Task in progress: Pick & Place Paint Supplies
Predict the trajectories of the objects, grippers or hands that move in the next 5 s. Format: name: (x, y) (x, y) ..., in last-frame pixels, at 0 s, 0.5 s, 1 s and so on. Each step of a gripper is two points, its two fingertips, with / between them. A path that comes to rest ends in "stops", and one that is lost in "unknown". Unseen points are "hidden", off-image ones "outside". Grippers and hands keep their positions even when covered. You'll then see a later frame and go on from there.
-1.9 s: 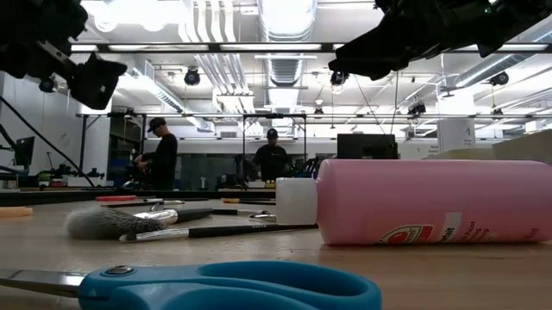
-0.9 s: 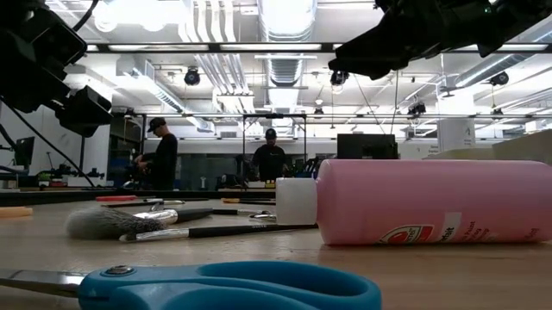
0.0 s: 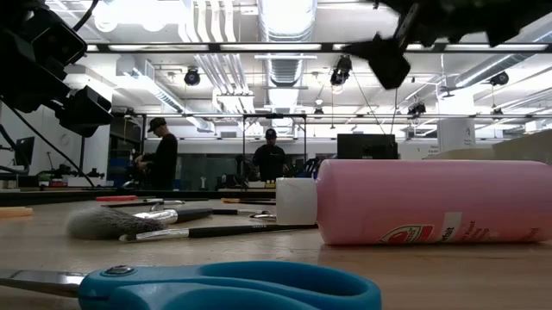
pink paint bottle: (434, 201) (434, 201) (434, 201) (434, 201) (435, 201) (434, 199) (455, 103) (514, 62) (545, 40) hidden hidden
robot's left gripper: (108, 120)/(63, 95) (106, 125)/(61, 101) (105, 129)/(59, 106) (102, 136)/(56, 115) (102, 136)/(56, 115) (102, 136)/(56, 115) (101, 138)/(55, 118) (97, 146)/(51, 128) (96, 148)/(50, 131) (93, 154)/(46, 140) (92, 156)/(45, 142)
robot's right gripper: (357, 2)/(341, 48) (394, 57)/(370, 89) (415, 150)/(382, 153) (441, 184)/(403, 183) (460, 223)/(419, 213) (453, 222)/(424, 214) (461, 107)/(439, 119) outside outside outside outside

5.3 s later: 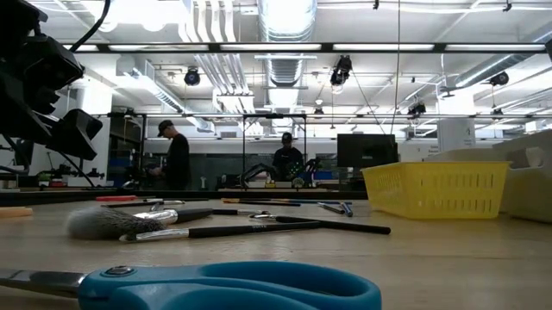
robot's right gripper: outside outside (525, 16)/(511, 45) (391, 54)/(392, 65) (350, 106)/(357, 111) (324, 94)/(334, 100) (322, 160)/(332, 161) (313, 184)/(322, 182) (317, 201)/(325, 198) (317, 205)/(326, 203) (320, 206)/(324, 205)

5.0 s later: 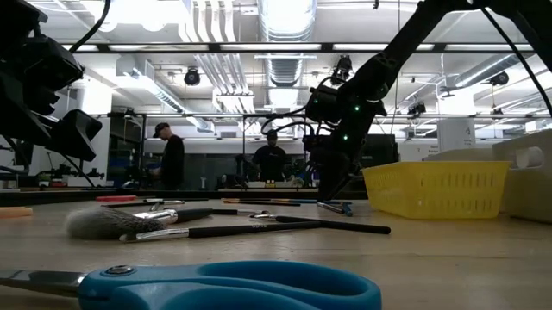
thin blue paintbrush: (312, 201) (312, 201) (313, 197) (324, 171) (371, 127) (448, 97) (502, 122) (516, 152) hidden hidden hidden
robot's right gripper: (320, 206)/(324, 205) (322, 206)/(322, 206) (321, 202)/(321, 202) (326, 172)/(326, 172) (381, 118)/(381, 118) (472, 87)/(472, 88) (522, 121)/(522, 121) (524, 156)/(524, 156) (524, 163)/(522, 162) (521, 160)/(519, 159) (457, 120)/(459, 121)

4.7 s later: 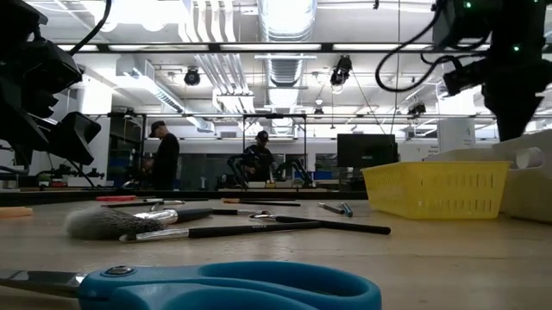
thin black paintbrush: (330, 208) (330, 208) (330, 208) (330, 208) (330, 208) (332, 208) (339, 208) (345, 208) (342, 208) (328, 199) (338, 167)
thick blue paintbrush: (346, 208) (346, 208) (346, 208) (346, 208) (346, 208) (349, 208) (364, 208) (375, 208) stops
robot's right gripper: (507, 149)/(506, 148) (421, 102)/(425, 106) (376, 113)/(382, 118) (339, 145)/(347, 150) (313, 178)/(322, 179) (314, 195)/(325, 195) (317, 210)/(328, 210) (319, 210)/(319, 210) (315, 209)/(316, 209) (297, 196)/(298, 196) (305, 160)/(306, 160)

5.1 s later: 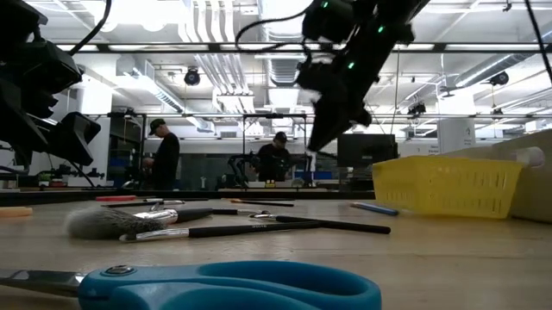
thin black paintbrush: (342, 159) (366, 120) (422, 91) (482, 86) (507, 97) (509, 104) (483, 133) hidden hidden hidden hidden
robot's right gripper: (314, 148)/(314, 149) (352, 88)/(352, 88) (406, 66)/(406, 66) (462, 66)/(462, 66) (489, 84)/(489, 84) (488, 88)/(488, 88) (511, 121)/(511, 121) (529, 135)/(529, 135) (520, 135)/(518, 136) (444, 95)/(450, 102) (362, 99)/(374, 107)

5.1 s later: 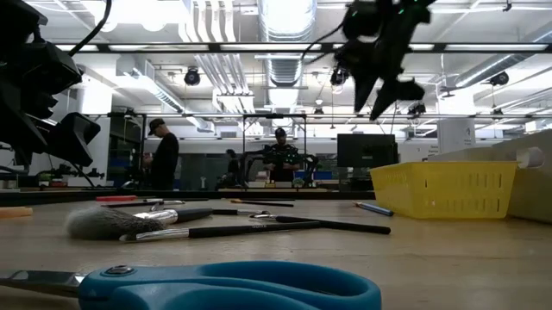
thick blue paintbrush: (373, 208) (373, 208) (373, 208) (373, 208) (372, 208) (368, 206) (331, 190) (321, 139) (379, 83) (492, 68) (514, 102)
robot's right gripper: (356, 114)/(369, 121) (351, 157)/(367, 161) (348, 190)/(366, 191) (348, 206)/(365, 206) (355, 207)/(355, 207) (339, 202)/(340, 202) (304, 179)/(304, 179) (297, 121)/(298, 122) (356, 71)/(356, 71) (446, 69)/(445, 70) (483, 113)/(482, 113)

